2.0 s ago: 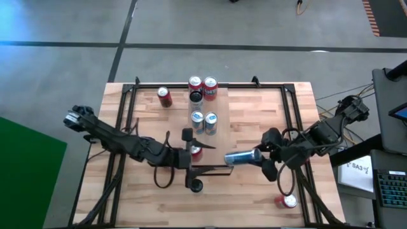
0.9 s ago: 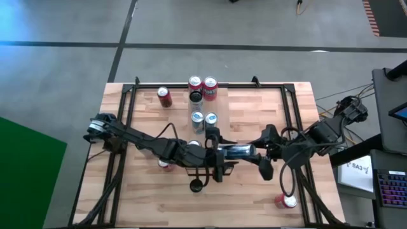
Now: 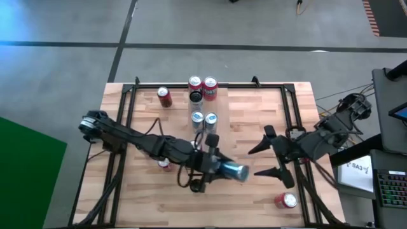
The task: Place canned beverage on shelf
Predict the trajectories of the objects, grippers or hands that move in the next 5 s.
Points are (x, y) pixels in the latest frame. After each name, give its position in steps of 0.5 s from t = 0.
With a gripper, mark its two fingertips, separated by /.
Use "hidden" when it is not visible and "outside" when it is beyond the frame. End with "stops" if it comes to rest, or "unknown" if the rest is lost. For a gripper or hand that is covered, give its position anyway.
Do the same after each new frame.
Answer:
slim blue and silver can: (232, 170) (204, 175) (204, 173) (206, 170) (207, 169) (209, 166) (215, 151) (223, 123) (233, 112) (232, 113) (231, 116)
robot's left gripper: (235, 162)/(232, 175) (210, 169)/(204, 182) (209, 168)/(202, 180) (210, 165)/(203, 178) (210, 164)/(204, 176) (212, 161)/(204, 176) (205, 145)/(197, 165) (194, 127)/(191, 147) (194, 114)/(195, 133) (192, 103)/(195, 120) (180, 102)/(183, 119)
robot's right gripper: (254, 173)/(248, 154) (241, 182)/(235, 162) (220, 181)/(214, 161) (212, 178)/(203, 159) (206, 185)/(195, 167) (201, 181)/(194, 168) (208, 159)/(203, 146) (214, 128)/(214, 116) (225, 109)/(227, 100) (224, 110)/(226, 102) (224, 113)/(228, 106)

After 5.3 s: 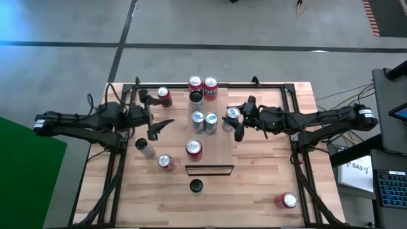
robot's left gripper: (171, 101)/(174, 118) (169, 101)/(172, 118) (169, 101)/(173, 118) (169, 101)/(173, 118) (170, 102)/(173, 118) (176, 108)/(179, 124) stops

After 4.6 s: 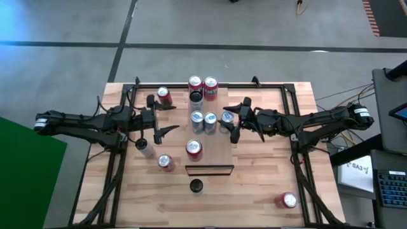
robot's right gripper: (218, 120)/(222, 109) (216, 119)/(220, 107) (223, 117)/(227, 105) (237, 117)/(239, 111) (241, 118)/(241, 118) (235, 119)/(235, 119) (233, 119)/(233, 119) (231, 122)/(231, 122) (230, 122)/(230, 122) (232, 121)/(232, 121) (235, 122)/(235, 122)

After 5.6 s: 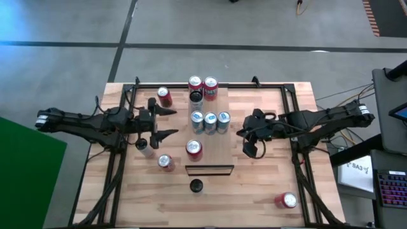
robot's left gripper: (177, 113)/(178, 129) (173, 109)/(177, 123) (154, 99)/(163, 110) (149, 93)/(159, 102) (153, 83)/(162, 91) (155, 84)/(164, 92) (157, 85)/(166, 94) stops
robot's right gripper: (237, 134)/(237, 134) (240, 142)/(240, 142) (241, 144)/(241, 144) (240, 144)/(240, 144) (239, 144)/(239, 144) stops

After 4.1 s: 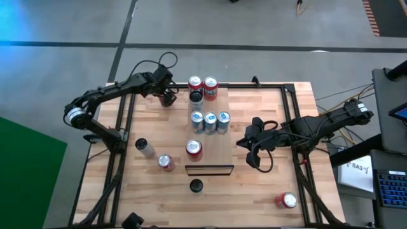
slim red can: (165, 97) (165, 97) (165, 97) (165, 98) (164, 96) (160, 91) (162, 109) (169, 142) (172, 149) stops
robot's left gripper: (160, 88)/(169, 96) (159, 87)/(168, 95) (159, 89)/(168, 97) (159, 93)/(167, 100) (159, 93)/(166, 99) (153, 82)/(162, 88) (153, 84)/(158, 90) (158, 98)/(161, 102) (167, 124)/(168, 129) (168, 134)/(169, 139) (167, 137)/(168, 143)

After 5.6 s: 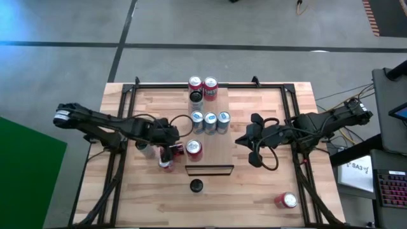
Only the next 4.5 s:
slim red can: (166, 163) (166, 164) (164, 166) (163, 167) (164, 170) stops
robot's left gripper: (173, 135)/(176, 149) (174, 137)/(176, 151) (170, 138)/(173, 151) (169, 138)/(172, 151) (166, 141)/(169, 154) (171, 142)/(173, 155) (172, 143)/(174, 156) (172, 143)/(174, 156) (171, 143)/(174, 156) (171, 139)/(174, 152)

